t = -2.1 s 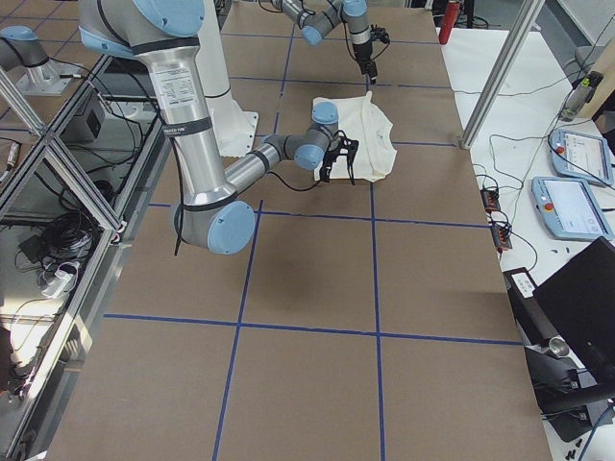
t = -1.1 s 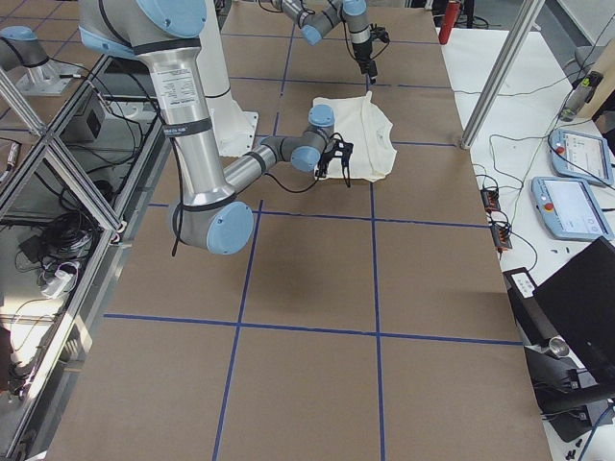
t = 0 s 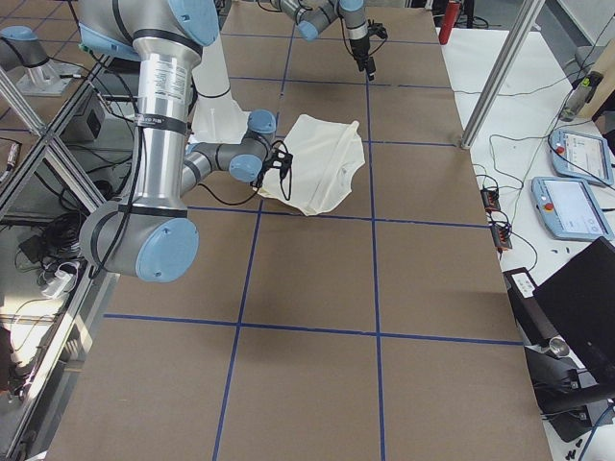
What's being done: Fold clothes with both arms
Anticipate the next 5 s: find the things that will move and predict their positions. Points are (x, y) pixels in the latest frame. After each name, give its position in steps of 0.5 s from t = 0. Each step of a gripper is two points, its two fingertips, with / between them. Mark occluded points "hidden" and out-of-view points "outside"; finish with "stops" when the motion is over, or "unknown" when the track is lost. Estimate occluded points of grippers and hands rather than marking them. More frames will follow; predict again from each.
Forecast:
cream shirt: (317, 163) (308, 165) (305, 166) (305, 166) (305, 166) (305, 166) (305, 166) (307, 164) (315, 158) (323, 151) (335, 147)
robot's left gripper: (362, 72)/(371, 80) (359, 73)/(368, 81) (330, 92)/(338, 101) (295, 110)/(304, 119) (295, 113)/(303, 122) (298, 115)/(306, 123) (299, 116)/(305, 123) (302, 120)/(303, 121) (313, 116)/(313, 116) (347, 106)/(347, 106) (383, 112)/(383, 112)
robot's right gripper: (261, 185)/(260, 186) (243, 178)/(241, 181) (267, 156)/(260, 172) (289, 144)/(280, 165) (292, 144)/(283, 165) (292, 144)/(283, 165) stops

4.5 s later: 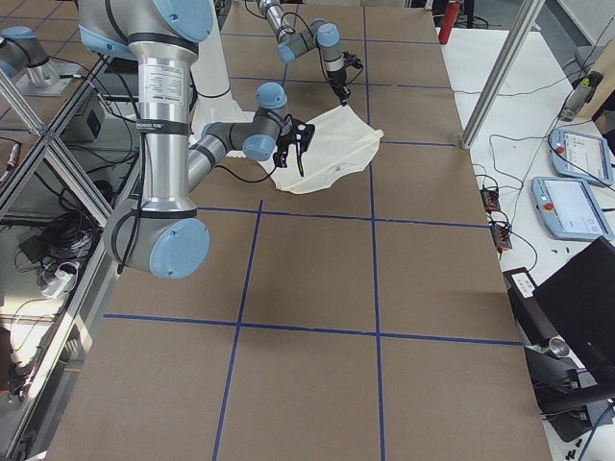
cream shirt: (322, 152) (334, 148) (346, 144) stops
robot's left gripper: (344, 106)/(344, 106) (380, 111)/(380, 111) (396, 117)/(397, 117) (397, 114)/(401, 118) (390, 98)/(398, 107) (372, 75)/(379, 84) (366, 70)/(371, 79) (361, 72)/(366, 81) stops
robot's right gripper: (294, 145)/(285, 166) (296, 145)/(287, 166) (297, 147)/(288, 168) (299, 147)/(290, 167) (309, 144)/(300, 163) (314, 137)/(307, 155) (304, 138)/(301, 153) (295, 144)/(294, 157) (293, 149)/(294, 161) stops

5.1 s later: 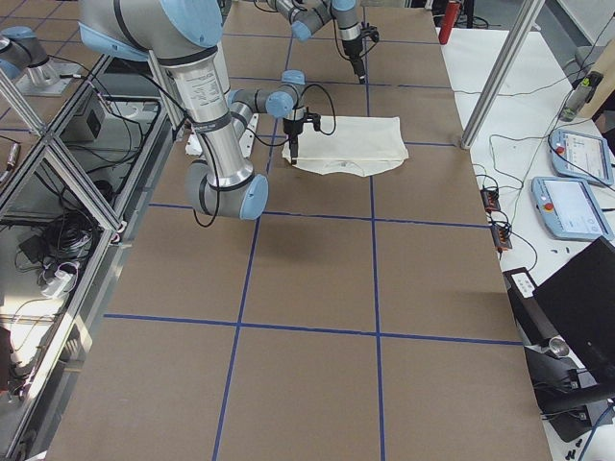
robot's left gripper: (358, 75)/(363, 84) (356, 77)/(361, 86) (355, 78)/(360, 87) (354, 80)/(359, 89) (350, 82)/(355, 90) (318, 102)/(325, 109) (291, 113)/(300, 121) (287, 113)/(296, 122) (287, 117)/(292, 122) (287, 120)/(288, 121) (287, 119)/(287, 119)
robot's right gripper: (292, 153)/(294, 164) (295, 155)/(296, 166) (297, 161)/(298, 172) (297, 168)/(298, 179) (303, 150)/(305, 163) (308, 129)/(309, 145) (309, 123)/(310, 140) (309, 122)/(309, 139) (309, 122)/(310, 139) (309, 123)/(309, 140) (305, 124)/(302, 141)

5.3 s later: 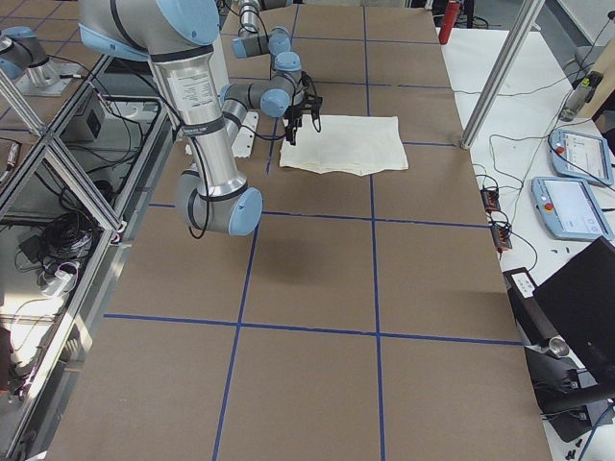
cream shirt: (344, 145) (344, 145) (344, 145) (344, 145) (344, 145) (344, 144) (343, 143) (335, 140) (328, 137) (326, 136) (333, 136)
robot's left gripper: (286, 118)/(287, 119) (286, 118)/(286, 119) (286, 118)/(286, 119) (286, 118)/(286, 118) (286, 118)/(286, 118) (285, 117)/(286, 118) (285, 117)/(286, 117) (275, 111)/(276, 111) (260, 100)/(260, 100) (271, 97)/(271, 97) (306, 85)/(306, 85)
robot's right gripper: (299, 128)/(294, 144) (296, 142)/(290, 158) (296, 152)/(289, 168) (296, 155)/(289, 170) (295, 159)/(291, 168) (293, 161)/(292, 164) (293, 160)/(293, 160) (289, 149)/(289, 150) (277, 143)/(276, 144) (290, 137)/(290, 138) (317, 139)/(316, 140)

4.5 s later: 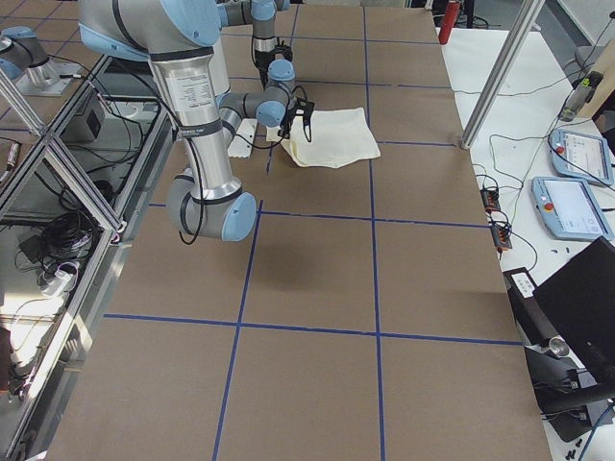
cream shirt: (326, 136) (332, 136) (338, 136) (343, 135) stops
robot's left gripper: (268, 98)/(268, 98) (303, 86)/(303, 86) (331, 90)/(331, 90) (345, 94)/(345, 94) (353, 98)/(353, 98) (369, 95)/(372, 98) (374, 83)/(381, 93) (372, 78)/(379, 87) stops
robot's right gripper: (288, 137)/(287, 138) (314, 138)/(314, 139) (334, 136)/(333, 137) (346, 142)/(345, 143) (354, 143)/(353, 145) (365, 137)/(360, 148) (364, 125)/(357, 143) (338, 124)/(332, 139) (334, 132)/(332, 144) (342, 137)/(342, 149) (363, 141)/(364, 153)

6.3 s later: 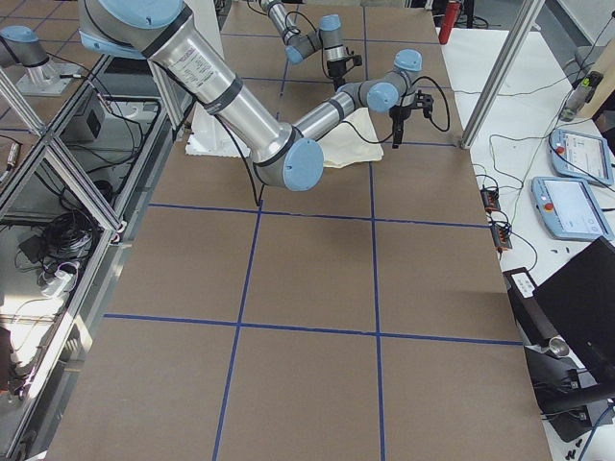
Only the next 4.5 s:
cream shirt: (346, 136) (345, 136) (345, 136) (343, 136) (337, 134) stops
robot's left gripper: (341, 103)/(345, 106) (341, 107)/(344, 110) (334, 111)/(337, 115) (320, 116)/(321, 119) (304, 120)/(304, 123) (293, 116)/(292, 119) (298, 98)/(296, 100) (333, 68)/(330, 73) (363, 29)/(358, 38) outside/(364, 7)
robot's right gripper: (394, 130)/(395, 147) (395, 132)/(396, 150) (396, 132)/(396, 150) (398, 134)/(398, 152) (400, 135)/(401, 153) (401, 135)/(402, 153) (397, 139)/(398, 157) (386, 162)/(388, 182) (377, 208)/(384, 230) (353, 272)/(363, 302)

